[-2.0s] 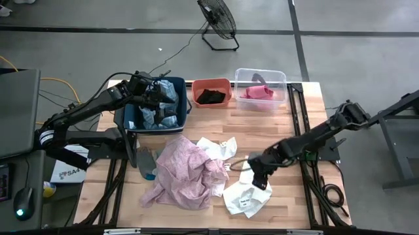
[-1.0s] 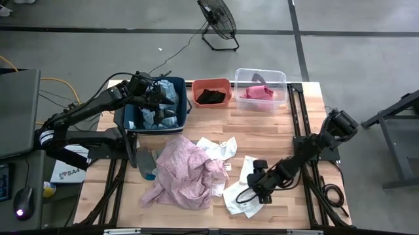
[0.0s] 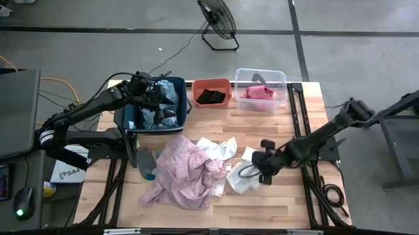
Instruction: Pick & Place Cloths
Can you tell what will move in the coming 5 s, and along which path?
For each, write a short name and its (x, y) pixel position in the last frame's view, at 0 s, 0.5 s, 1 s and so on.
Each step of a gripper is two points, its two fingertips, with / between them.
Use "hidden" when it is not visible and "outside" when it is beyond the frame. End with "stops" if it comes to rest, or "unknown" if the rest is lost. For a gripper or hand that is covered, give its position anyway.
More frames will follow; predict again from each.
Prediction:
white underwear: (246, 172) (244, 127) (254, 82) (259, 77) (257, 86) (255, 93) stops
robot's left gripper: (174, 104)/(176, 114) (174, 104)/(176, 114) (174, 104)/(176, 114) (174, 104)/(176, 114) (174, 104)/(176, 114) (173, 105)/(175, 115) (173, 105)/(175, 115) (173, 105)/(175, 115) (176, 130)/(172, 143) (184, 146)/(178, 160) (189, 154)/(182, 166)
robot's right gripper: (254, 164)/(254, 164) (255, 126)/(255, 125) (269, 83)/(269, 83) (271, 75)/(272, 75) (265, 82)/(265, 81) (259, 89)/(259, 89) (257, 87)/(262, 85) (261, 87)/(269, 83) (265, 93)/(272, 87) (265, 106)/(271, 99) (262, 111)/(268, 104)

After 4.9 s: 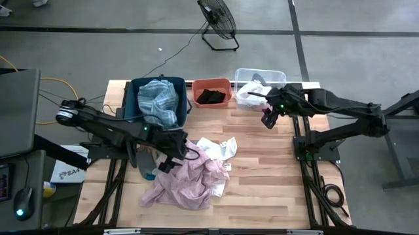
large pink garment: (185, 176) (185, 176) (185, 175) (185, 173) (185, 171) (186, 171) (192, 170) (195, 134) (183, 100) (165, 75) (157, 69)
robot's left gripper: (189, 152)/(182, 165) (188, 159)/(180, 170) (189, 157)/(181, 172) (188, 146)/(181, 161) (186, 146)/(181, 159) (184, 155)/(184, 156) (191, 148)/(190, 149) (183, 120)/(183, 121) (161, 79)/(161, 81) (140, 55)/(141, 56) (137, 53)/(139, 54)
robot's right gripper: (262, 110)/(268, 103) (261, 113)/(267, 105) (261, 113)/(267, 105) (260, 115)/(266, 108) (259, 121)/(265, 113) stops

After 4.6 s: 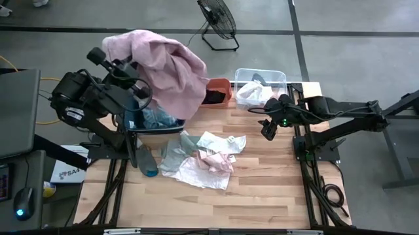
large pink garment: (162, 70) (155, 69) (149, 67) (157, 88) (154, 99) (158, 104) (163, 104) stops
robot's left gripper: (136, 52)/(138, 54) (138, 51)/(139, 52) (139, 49)/(140, 50) (143, 70)/(144, 71) (137, 94)/(138, 94) (146, 107)/(147, 107) (155, 109)/(156, 110) (152, 118)/(154, 119) (150, 113)/(156, 118) (147, 105)/(153, 110) (146, 94)/(153, 98)

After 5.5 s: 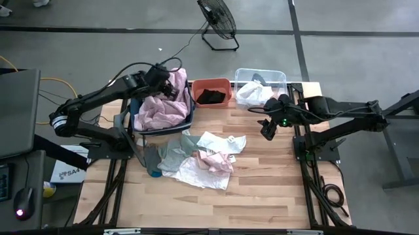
robot's left gripper: (164, 81)/(171, 85) (167, 70)/(174, 73) (167, 64)/(174, 67) (171, 68)/(178, 72) (175, 72)/(176, 73) (169, 77)/(169, 77) (161, 104)/(161, 104) (161, 112)/(161, 112) (161, 105)/(162, 105) (153, 95)/(154, 96) (152, 92)/(153, 93)

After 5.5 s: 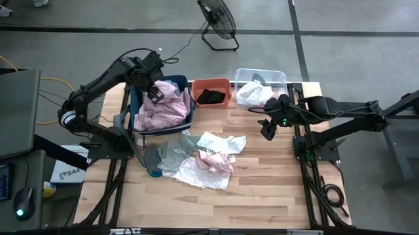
robot's left gripper: (148, 87)/(154, 93) (149, 83)/(152, 86) (159, 115)/(159, 115) (161, 117)/(161, 117) (159, 118)/(159, 118) (160, 104)/(160, 104) (168, 76)/(168, 76) (162, 97)/(162, 97) (160, 108)/(160, 108) (161, 102)/(161, 102) (155, 92)/(161, 97)

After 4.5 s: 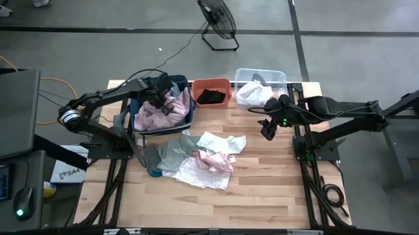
white sock: (221, 143) (221, 143) (221, 143) (221, 143) (221, 143) (220, 143) (219, 142) (221, 122) (222, 98) (218, 78) (214, 74)
robot's left gripper: (161, 102)/(161, 102) (155, 92)/(161, 97) (157, 93)/(163, 100) (167, 106)/(172, 113) (167, 109)/(173, 117) (167, 109)/(173, 117) (167, 110)/(173, 118) (171, 110)/(177, 118) stops
robot's right gripper: (259, 121)/(263, 114) (259, 121)/(263, 114) (249, 140)/(251, 131) (244, 148)/(245, 139) (241, 153)/(241, 145) (239, 150)/(240, 142) (236, 147)/(236, 146) (229, 124)/(229, 124) (227, 85)/(227, 85) (222, 62)/(222, 62) (218, 61)/(218, 61)

